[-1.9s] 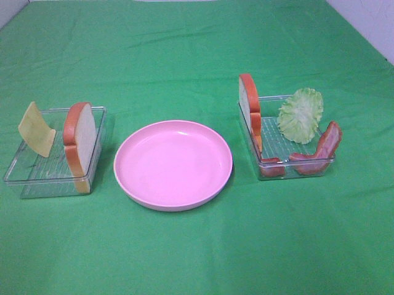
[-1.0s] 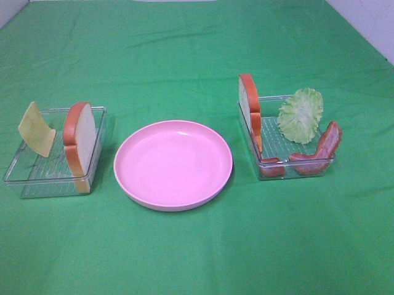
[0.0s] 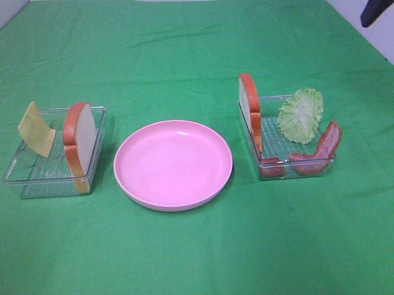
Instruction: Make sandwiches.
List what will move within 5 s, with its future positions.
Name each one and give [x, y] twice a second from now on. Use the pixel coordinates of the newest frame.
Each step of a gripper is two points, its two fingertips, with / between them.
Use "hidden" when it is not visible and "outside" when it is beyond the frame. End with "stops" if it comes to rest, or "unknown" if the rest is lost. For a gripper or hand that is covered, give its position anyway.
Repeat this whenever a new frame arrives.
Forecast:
white bread slice: [250, 112] [250, 112] [250, 112] [250, 112] [250, 112] [253, 113] [256, 113] [259, 101] [261, 75] [260, 53] [209, 79]
black robot gripper: [364, 26]/[393, 31] [269, 45]/[319, 52] [232, 67]/[285, 71] [225, 87]/[275, 90] [225, 102]/[272, 102] [239, 105]/[269, 100] [249, 105]/[266, 98] [253, 93]/[268, 84] [256, 66]/[273, 57] [257, 42]/[275, 34] [210, 65]/[229, 65]

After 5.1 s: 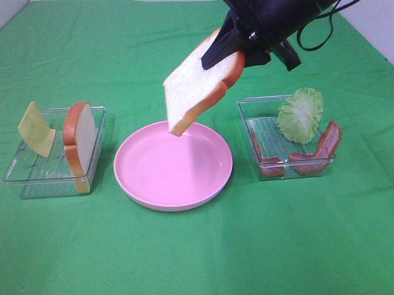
white bread slice: [203, 82] [160, 116] [158, 138] [164, 143] [169, 148] [173, 153] [176, 157] [179, 163] stops
black robot gripper: [204, 68]/[223, 69] [161, 104]/[177, 106] [160, 125]/[175, 127] [157, 128]/[186, 135] [154, 130]/[196, 143] [165, 129]/[207, 140] [189, 116]/[232, 122] [219, 93]/[274, 94] [288, 56]/[344, 60] [293, 79]/[344, 82] [288, 100]/[335, 103]

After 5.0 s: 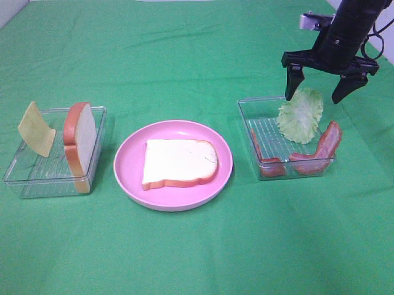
green lettuce leaf: [300, 116] [300, 116] [300, 116] [302, 104] [311, 71] [233, 77] [157, 115] [141, 147] [153, 156] [163, 153] [170, 155]
black robot gripper: [288, 100]/[335, 103] [296, 102]/[327, 104] [304, 105]/[319, 104] [311, 94]/[316, 92] [316, 59]/[320, 56] [238, 63]/[242, 61] [157, 105]/[162, 103] [140, 136]/[144, 135] [161, 146]/[166, 144] [175, 142]/[179, 140] [175, 144]/[192, 142]

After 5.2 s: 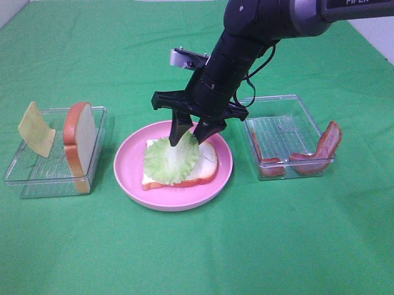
bacon strip: [263, 159] [263, 159] [263, 159] [263, 159] [263, 159] [264, 159] [264, 159] [261, 153] [241, 122] [221, 92] [174, 125]
black robot gripper: [172, 146]/[197, 144] [186, 127]/[225, 125] [200, 109]/[253, 107] [211, 113]/[268, 112] [220, 132]/[274, 132] [230, 148]/[278, 148] [242, 148]/[272, 147] [250, 142]/[263, 140] [236, 110]/[246, 108] [222, 79]/[228, 76] [171, 113]/[175, 111]

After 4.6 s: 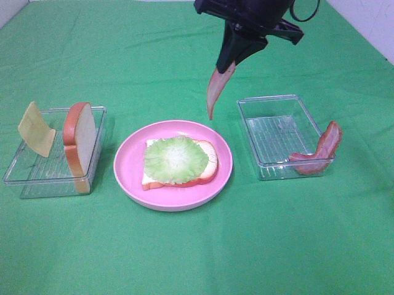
bacon strip: [217, 86] [163, 135] [147, 152] [157, 151] [176, 150] [182, 155] [185, 156] stops
black robot gripper: [220, 73]/[225, 70] [158, 123]/[163, 121] [147, 141]/[151, 140] [166, 141]/[170, 139] [190, 137]/[194, 135] [192, 138]/[199, 135] [185, 110]/[219, 104] [214, 88]/[270, 82] [287, 98]/[348, 98] [306, 125]/[366, 126] [304, 130]/[360, 135]

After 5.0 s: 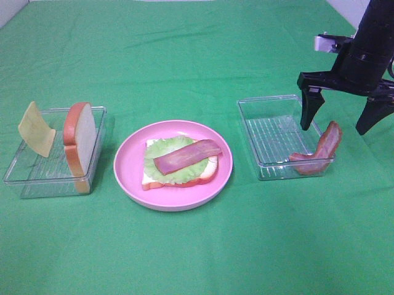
bacon strip: [321, 154] [321, 154] [321, 154] [320, 154] [306, 119] [239, 99] [187, 109] [174, 126] [162, 143] [174, 151] [181, 153]
black robot gripper: [304, 130]/[360, 135] [312, 136]/[350, 138] [319, 139]/[342, 140] [329, 139]/[337, 139] [315, 100]/[320, 101] [244, 79]/[248, 80] [193, 91]/[197, 93] [186, 113]/[190, 114] [179, 134]/[183, 135] [195, 144]/[199, 143] [186, 136]/[225, 133]

